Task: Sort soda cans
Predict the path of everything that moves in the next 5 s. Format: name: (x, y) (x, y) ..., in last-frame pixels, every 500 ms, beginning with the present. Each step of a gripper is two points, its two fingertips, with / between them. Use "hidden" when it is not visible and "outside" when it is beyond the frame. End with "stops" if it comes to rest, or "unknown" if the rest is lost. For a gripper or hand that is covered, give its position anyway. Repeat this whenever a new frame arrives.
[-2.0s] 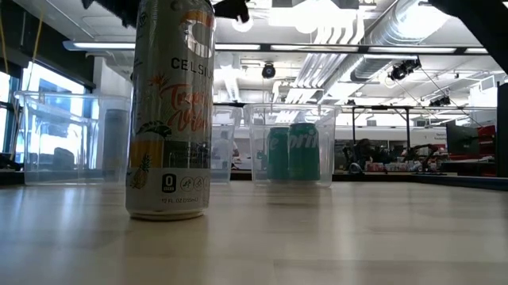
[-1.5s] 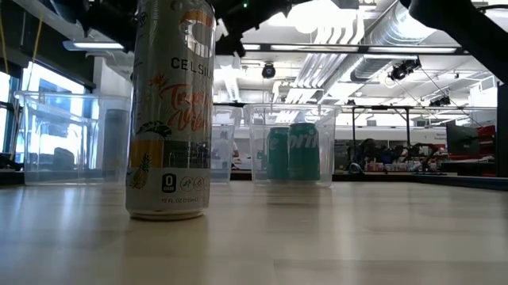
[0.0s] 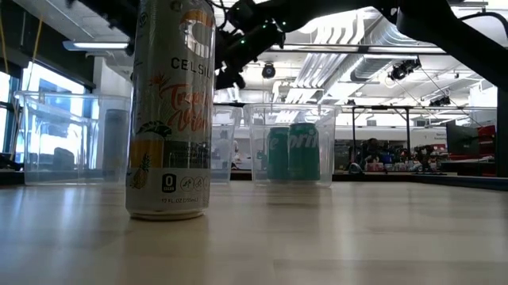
clear plastic bin: (292, 144) (293, 144) (299, 145) stops
green Sprite can: (280, 154) (282, 154) (287, 154) stops
robot's left gripper: (174, 58)/(190, 50) (137, 50)/(157, 41) (139, 65)/(160, 53) (140, 63)/(160, 50) (142, 58)/(162, 44) (142, 57)/(162, 43) (142, 57)/(162, 43) (142, 58)/(162, 43) (143, 54)/(163, 39) (165, 35)/(175, 15) outside
robot's right gripper: (194, 75)/(203, 87) (196, 123)/(209, 128) (197, 130)/(209, 135) (202, 129)/(213, 136) (172, 120)/(187, 129) (174, 133)/(190, 140) (178, 135)/(193, 140) (176, 132)/(197, 139) (178, 103)/(196, 112) (214, 48)/(227, 61) (267, 2)/(278, 18)

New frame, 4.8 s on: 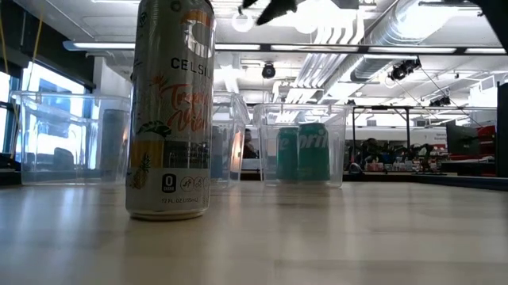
Celsius Tropical Vibe can: (171, 105) (171, 105) (171, 105) (163, 75) (155, 44) (143, 27) (115, 63) (104, 122) (104, 140) stops
robot's left gripper: (208, 15)/outside outside outside (208, 50)/(179, 3) (198, 59)/(181, 27) outside (115, 26)/(130, 21) (103, 90)/(120, 90) (103, 109)/(122, 110) (98, 108)/(129, 109) (124, 65)/(151, 55)
robot's right gripper: (242, 9)/(255, 25) outside/(288, 15) outside/(294, 2) outside outside outside stops

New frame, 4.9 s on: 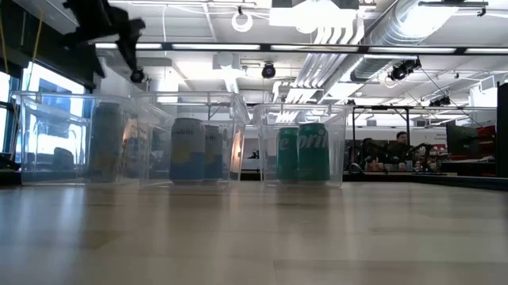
robot's left gripper: (102, 74)/(132, 70) (233, 4)/outside outside (173, 11)/(173, 11) (143, 36)/(143, 36) stops
robot's right gripper: outside outside outside (334, 11)/(334, 11) (329, 21)/(329, 21) (332, 42)/(332, 42) (339, 62)/(339, 62) (366, 50)/(366, 50) (374, 120)/(374, 120) (393, 153)/(393, 153) (394, 56)/(394, 57)

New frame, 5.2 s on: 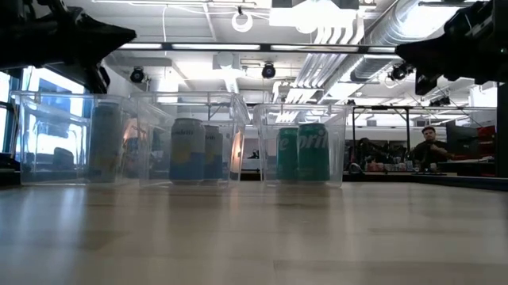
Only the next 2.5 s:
robot's left gripper: (136, 28)/(136, 28) (117, 2)/(117, 2) (123, 52)/(123, 52) stops
robot's right gripper: (394, 53)/(394, 53) (392, 71)/(392, 71) (392, 78)/(392, 78) stops

